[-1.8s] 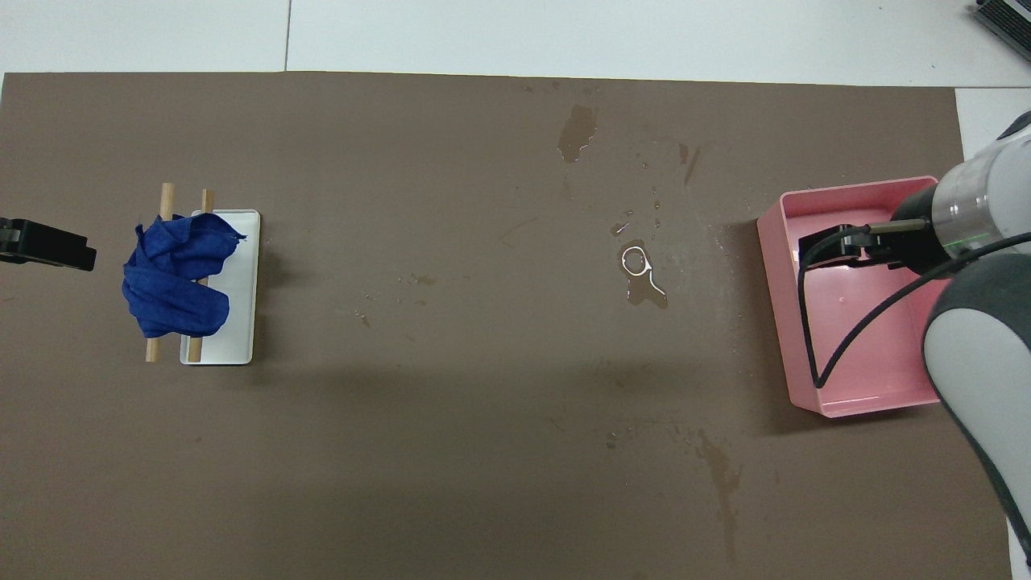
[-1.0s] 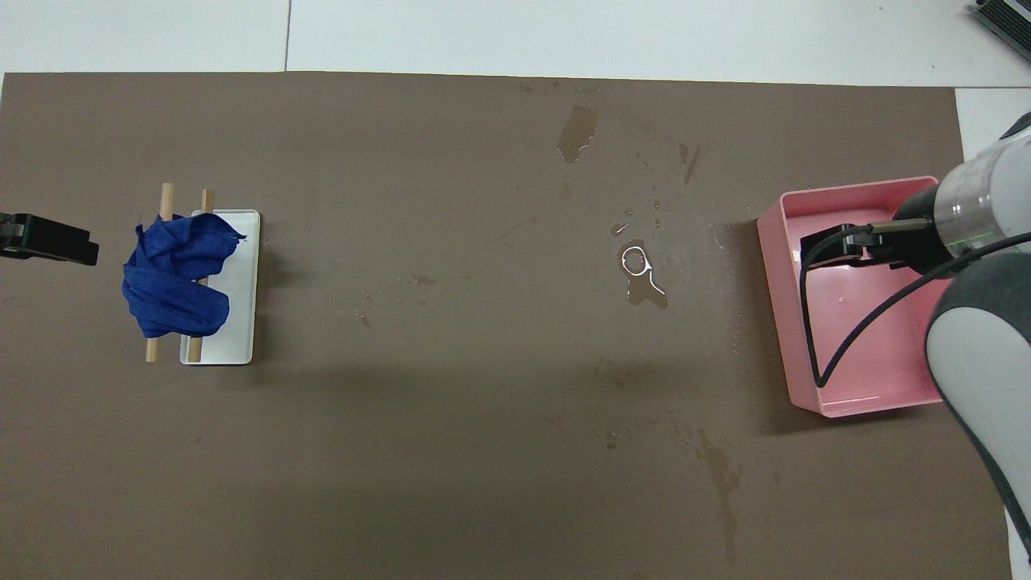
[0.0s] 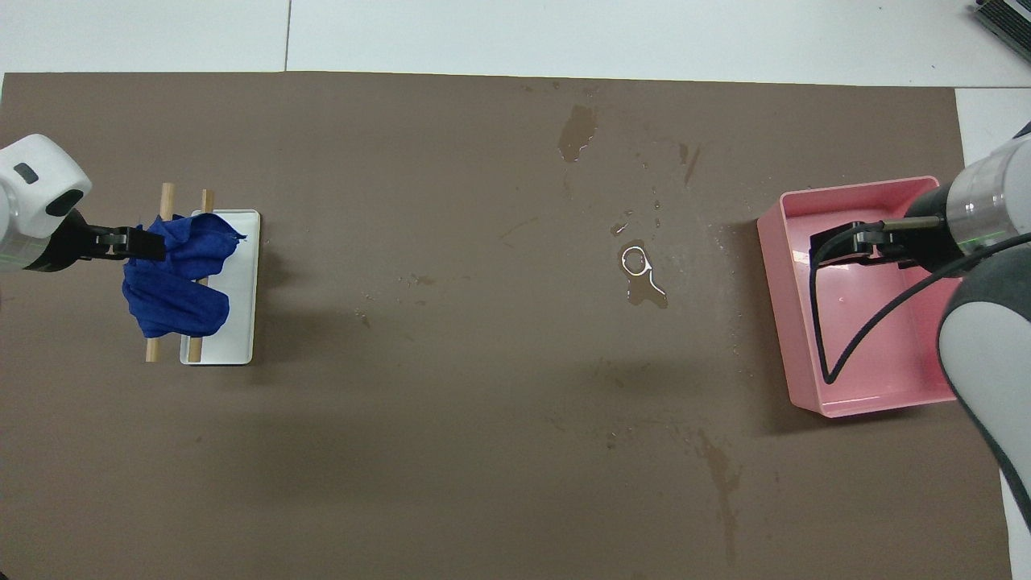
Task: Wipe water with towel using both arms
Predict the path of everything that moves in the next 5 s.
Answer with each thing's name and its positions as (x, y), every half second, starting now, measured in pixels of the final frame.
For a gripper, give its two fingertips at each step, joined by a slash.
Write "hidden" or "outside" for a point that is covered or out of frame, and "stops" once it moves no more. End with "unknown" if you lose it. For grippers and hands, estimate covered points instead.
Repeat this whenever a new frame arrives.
blue towel: (177, 275) (177, 275) (177, 274) (157, 269) (164, 273) (176, 275) (237, 276) (359, 284) (448, 296) (504, 299) (522, 299)
robot's left gripper: (149, 249)/(77, 248) (171, 265)/(109, 265) (147, 259)/(132, 259) (125, 252)/(117, 252) (108, 260)/(100, 261) (139, 256)/(131, 257) (225, 256)/(217, 256) (365, 272)/(357, 270) (448, 284)/(440, 281) (491, 290)/(483, 286) (511, 301)/(503, 297)
robot's right gripper: (899, 259)/(817, 259) (899, 259)/(817, 259) (899, 259)/(817, 259) (899, 259)/(817, 259) (899, 259)/(817, 259) (899, 259)/(817, 259) (899, 259)/(817, 259) (899, 259)/(817, 259) (905, 258)/(823, 258) (793, 266)/(729, 227) (662, 260)/(626, 189)

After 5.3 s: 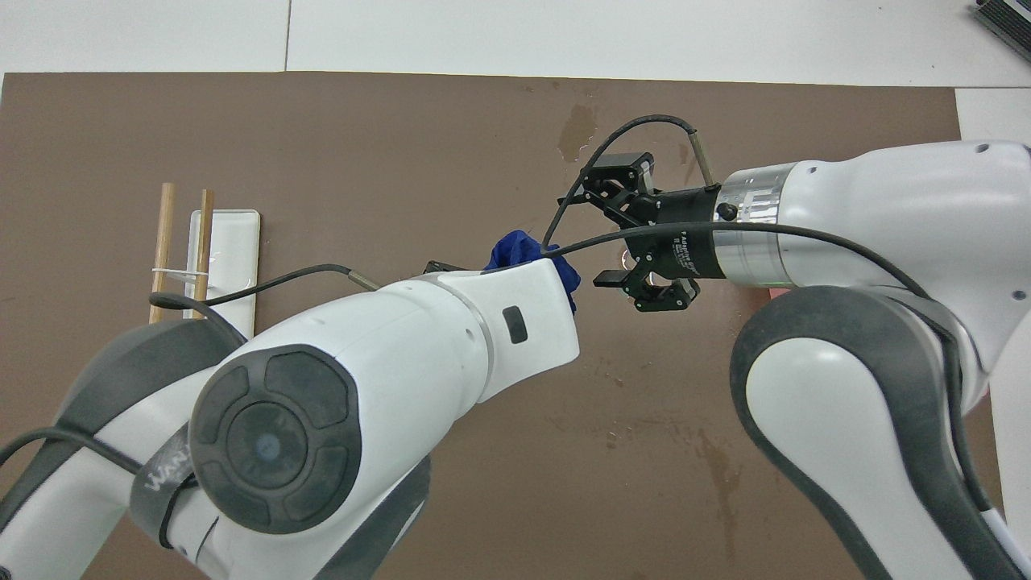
blue towel: (528, 296) (533, 292) (543, 293) hidden hidden (603, 324) (640, 326) (657, 306) (657, 272) (628, 237) (625, 259)
robot's left gripper: (517, 295)/(509, 291) (527, 290)/(519, 286) (543, 278)/(536, 274) (553, 277)/(545, 272) (566, 286)/(531, 265) (509, 301)/(434, 262) (325, 282)/(244, 266) (200, 257)/(114, 253) (188, 256)/(100, 251) (166, 251)/(75, 245) (146, 253)/(51, 248)
robot's right gripper: (601, 274)/(569, 201) (578, 290)/(547, 217) (560, 315)/(529, 252) (553, 289)/(546, 276) (565, 302)/(560, 295) (611, 317)/(604, 314) (674, 333)/(667, 334) (666, 293)/(660, 295) (664, 234)/(658, 236) (598, 217)/(592, 218) (617, 249)/(610, 249)

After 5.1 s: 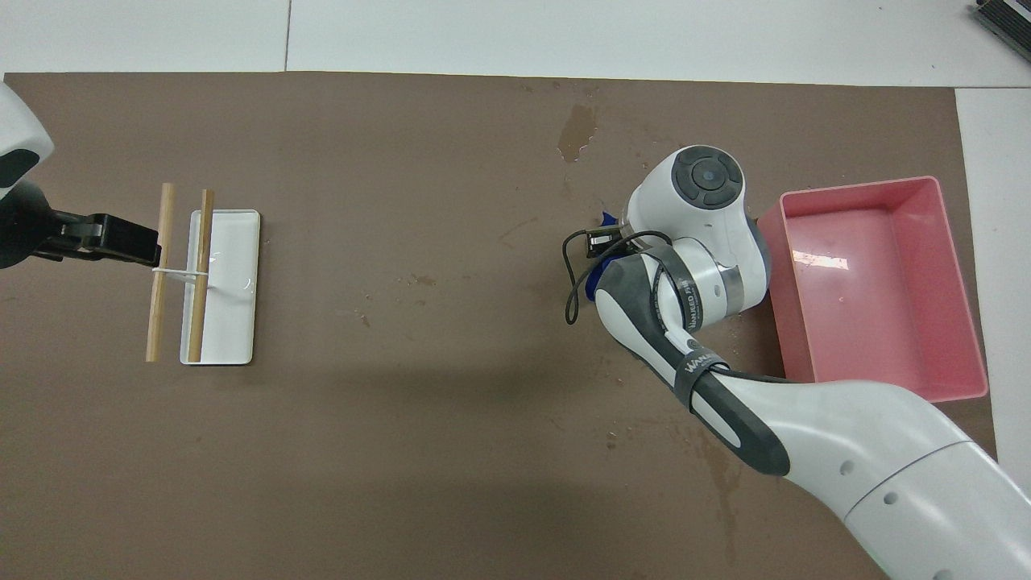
blue towel: (625, 263) (651, 303) (651, 309) (650, 290) (665, 268) (750, 225) (861, 215) (957, 225) (859, 279) (838, 300) (838, 300)
robot's right gripper: (623, 253)/(617, 253) (670, 289)/(664, 290) (657, 272)/(651, 273) (654, 245)/(648, 246) (689, 217)/(682, 218) (811, 195)/(803, 197) (983, 210)/(973, 213) (977, 214)/(966, 218) (969, 235)/(915, 259) (965, 230)/(892, 254) (940, 246)/(858, 261)

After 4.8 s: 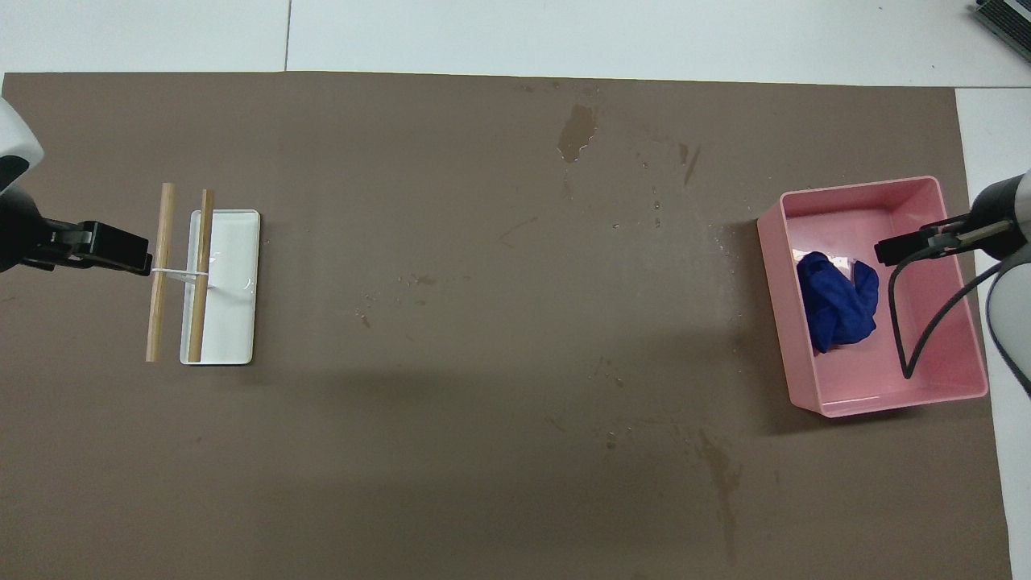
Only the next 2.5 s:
robot's right gripper: (941, 241)/(861, 255) (910, 258)/(827, 270) (861, 277)/(776, 288) (878, 276)/(791, 285) (898, 287)/(810, 295) (899, 288)/(811, 296)

